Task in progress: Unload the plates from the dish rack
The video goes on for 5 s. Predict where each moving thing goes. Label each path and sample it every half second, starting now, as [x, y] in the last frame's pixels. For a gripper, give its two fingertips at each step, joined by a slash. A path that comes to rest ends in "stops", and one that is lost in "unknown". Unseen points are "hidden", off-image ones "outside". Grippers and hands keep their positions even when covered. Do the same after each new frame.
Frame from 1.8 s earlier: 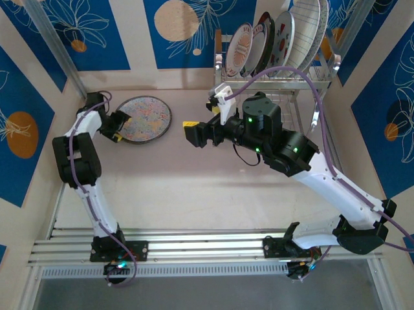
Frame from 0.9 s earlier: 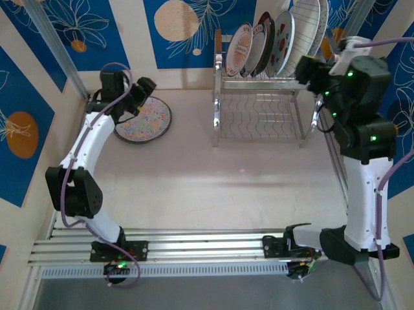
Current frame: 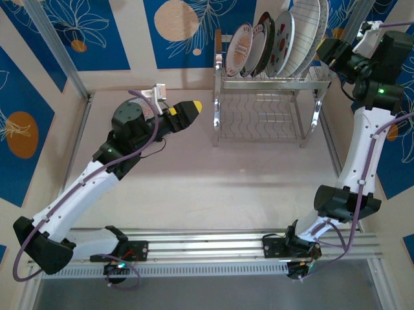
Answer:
white blue-speckled plate: [308, 34] [308, 34] [308, 34] [308, 34] [309, 34] [309, 34] [311, 32] [317, 29] [328, 28] [341, 29] [355, 36]
robot's left gripper: [189, 108]/[200, 104] [191, 107]/[201, 104] [191, 107]/[201, 104] [191, 107]/[201, 104] [191, 107]/[201, 104] [191, 105]/[200, 101] [189, 93]/[198, 90] [190, 93]/[199, 90] [193, 93]/[202, 90] [200, 92]/[209, 89] [217, 97]/[225, 94]
robot's right gripper: [321, 44]/[330, 51] [315, 46]/[323, 50] [311, 44]/[319, 47] [311, 45]/[317, 47] [313, 44]/[316, 45] [314, 44]/[317, 44] [319, 44]/[320, 44] [327, 41]/[329, 41] [338, 41]/[339, 41] [355, 43]/[356, 44] [367, 52]/[368, 53]

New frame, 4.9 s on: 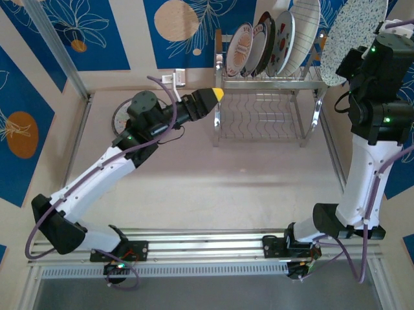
white blue-speckled plate: [354, 34] [356, 52] [336, 92] [315, 103] [294, 114] [278, 120] [266, 119] [240, 115] [212, 111] [184, 106] [153, 102]
robot's left gripper: [214, 95]/[222, 92] [239, 108]/[247, 104] [266, 131]/[274, 125] [275, 133]/[280, 125] [268, 132]/[270, 128] [257, 128]/[257, 126] [244, 125]/[244, 123] [221, 122]/[221, 120] [193, 119]/[192, 117] [165, 116]/[165, 115] [137, 112]/[136, 110]
robot's right gripper: [366, 51]/[367, 51] [369, 73]/[371, 73] [354, 110]/[355, 111] [325, 130]/[326, 131] [312, 134]/[313, 134] [303, 137]/[304, 137] [297, 131]/[303, 140] [288, 133]/[296, 139] [255, 137]/[265, 134] [213, 134]/[226, 124] [198, 126]/[211, 113]

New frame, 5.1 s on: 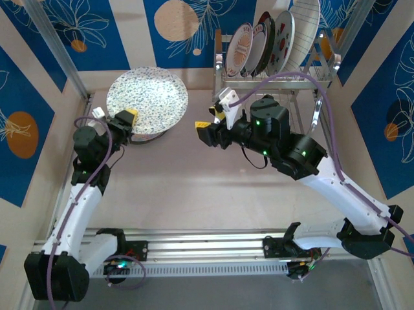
white blue-speckled plate: [148, 101] [141, 112] [138, 122] [138, 124] [139, 121] stops
robot's left gripper: [135, 113]/[135, 111] [131, 129]/[131, 127] [129, 133]/[129, 130] [130, 136]/[130, 133] [131, 134]/[131, 131] [131, 133]/[131, 125] [132, 137]/[132, 126] [130, 139]/[132, 128] [129, 140]/[132, 128] [127, 141]/[131, 129] [125, 140]/[130, 128]
robot's right gripper: [197, 124]/[210, 111] [189, 118]/[203, 105] [188, 117]/[202, 105] [189, 116]/[202, 105] [188, 117]/[201, 106] [189, 118]/[202, 107] [189, 118]/[203, 108] stops

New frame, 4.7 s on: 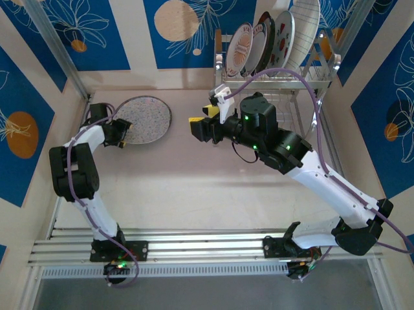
robot's left gripper: [126, 140]/[130, 128] [125, 140]/[130, 128] [122, 140]/[128, 127] [121, 136]/[127, 123] [119, 138]/[127, 123] [119, 121]/[128, 104] [160, 101]/[174, 87] [176, 90]/[189, 88] [183, 92]/[196, 92] [186, 93]/[200, 94] [186, 93]/[200, 94]
robot's right gripper: [190, 120]/[204, 110] [191, 120]/[204, 110] [191, 121]/[204, 111] [191, 121]/[205, 112] [193, 120]/[207, 111] [225, 90]/[242, 82] [285, 52]/[306, 54] [307, 35]/[324, 43] [303, 33]/[316, 39] [302, 35]/[312, 40] [302, 35]/[308, 37]

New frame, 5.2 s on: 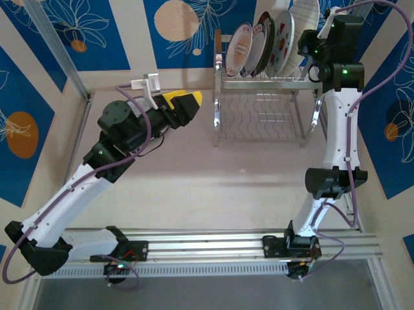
white grid-patterned plate: [299, 32] [298, 31] [311, 26] [324, 20] [336, 21] [345, 34] [333, 64] [305, 97] [284, 107] [270, 110] [265, 111]
robot's left gripper: [186, 92]/[200, 94] [186, 92]/[200, 94] [186, 91]/[200, 92] [187, 90]/[201, 91] [191, 85]/[204, 87] [189, 79]/[201, 81] [187, 80]/[199, 82] [201, 109]/[212, 103] [230, 133]/[238, 121] [240, 126]/[243, 117] [240, 125]/[242, 119]
robot's right gripper: [304, 35]/[309, 37] [308, 35]/[310, 35] [313, 28]/[315, 28] [323, 23]/[325, 24] [350, 19]/[352, 20] [365, 35]/[367, 36] [352, 76]/[353, 77] [329, 103]/[330, 104] [307, 113]/[308, 114] [294, 115]/[295, 116] [290, 115]/[291, 116]

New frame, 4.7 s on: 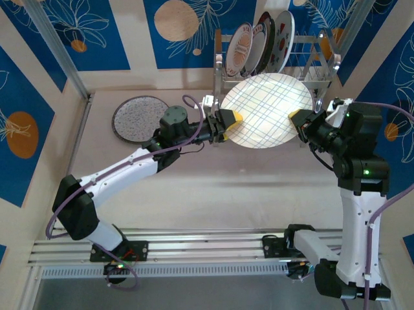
white grid-patterned plate: [267, 110] [264, 111] [250, 110] [222, 108] [195, 107] [175, 111] [156, 116] [140, 120] [137, 124] stops
robot's left gripper: [240, 126]/[242, 119] [240, 122]/[241, 120] [236, 120]/[236, 119] [211, 120]/[211, 119] [177, 120]/[177, 119] [155, 120]/[155, 119] [140, 121]/[140, 120] [133, 133]/[133, 131] [131, 138]/[132, 137] [132, 134]/[132, 133] [133, 133]/[133, 132]
robot's right gripper: [292, 115]/[292, 116] [289, 116]/[289, 117] [286, 110]/[290, 119] [260, 113]/[268, 121] [223, 109]/[235, 114] [219, 109]/[232, 109] [207, 120]/[221, 108] [199, 120]/[216, 103] [196, 121]/[212, 105] stops

